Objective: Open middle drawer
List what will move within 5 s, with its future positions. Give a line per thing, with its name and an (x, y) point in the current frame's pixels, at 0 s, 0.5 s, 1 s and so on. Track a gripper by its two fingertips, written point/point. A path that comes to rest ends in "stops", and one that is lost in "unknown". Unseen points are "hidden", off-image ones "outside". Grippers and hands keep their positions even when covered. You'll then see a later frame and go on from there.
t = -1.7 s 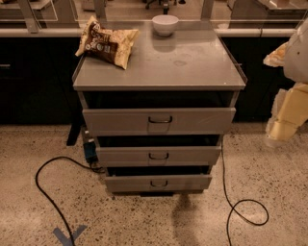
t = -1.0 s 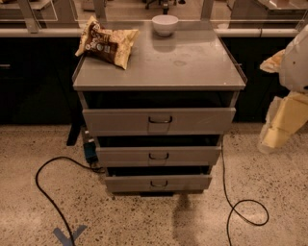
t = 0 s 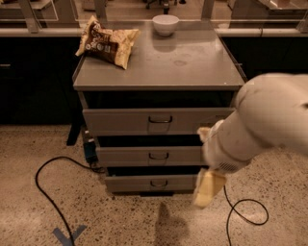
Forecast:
robot gripper: (198, 131)/(198, 206) (189, 151)/(184, 215) (183, 157)/(175, 213) (180, 155)/(169, 206) (177, 153)/(162, 199) (183, 153)/(163, 194) (190, 154)/(170, 192) (194, 155)/(176, 193) (191, 153)/(173, 189) (187, 148)/(169, 183) (186, 146)/(167, 180)

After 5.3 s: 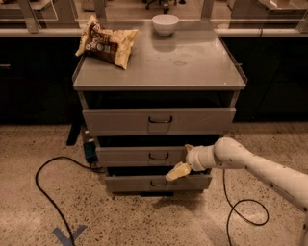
robot gripper: (185, 146)/(167, 179) (185, 145)/(167, 177) (182, 144)/(165, 176) (180, 143)/(162, 174) (179, 145)/(162, 177) (179, 148)/(162, 180) (178, 148)/(162, 181) (182, 154)/(167, 186) (190, 167)/(175, 201) (191, 171)/(177, 206) (184, 163)/(171, 196)

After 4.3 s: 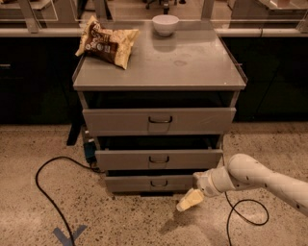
gray drawer with black handle: (158, 155) (158, 154) (158, 153) (158, 153) (158, 153) (158, 153) (158, 153) (158, 154) (158, 155) (159, 160) (159, 162)
robot gripper: (193, 174)/(179, 209) (186, 166)/(173, 199) (179, 157)/(167, 190) (173, 151)/(163, 183) (170, 149)/(162, 180) (173, 140)/(161, 172) (174, 137)/(160, 167) (174, 143)/(161, 173) (175, 146)/(162, 175) (177, 149)/(164, 178) (180, 154)/(168, 184)

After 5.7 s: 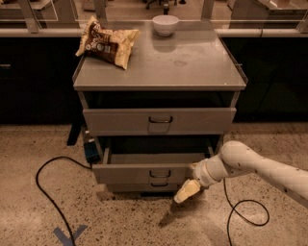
gray drawer with black handle: (159, 162) (159, 162) (159, 161) (159, 162) (159, 164) (159, 164) (159, 165) (159, 165) (159, 165) (159, 169) (159, 174)
robot gripper: (190, 166)/(177, 200) (186, 163)/(174, 198) (182, 159)/(171, 194) (182, 160)/(170, 194) (185, 165)/(173, 199) (187, 169)/(176, 202) (192, 181)/(180, 214) (186, 165)/(176, 200) (180, 154)/(171, 190) (183, 162)/(173, 197) (185, 170)/(176, 204)

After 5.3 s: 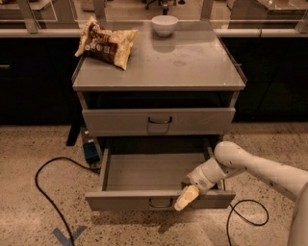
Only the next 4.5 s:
gray drawer with black handle: (159, 176) (159, 176) (159, 177) (159, 178) (160, 181) (160, 181) (160, 182) (160, 182) (160, 184) (160, 185)
robot gripper: (187, 176)/(177, 209) (186, 178)/(176, 211) (187, 183)/(178, 217) (190, 187)/(182, 224) (194, 191)/(187, 228) (190, 188)/(184, 226) (187, 191)/(182, 229) (184, 197)/(180, 233) (188, 205)/(185, 238) (195, 214)/(194, 244)

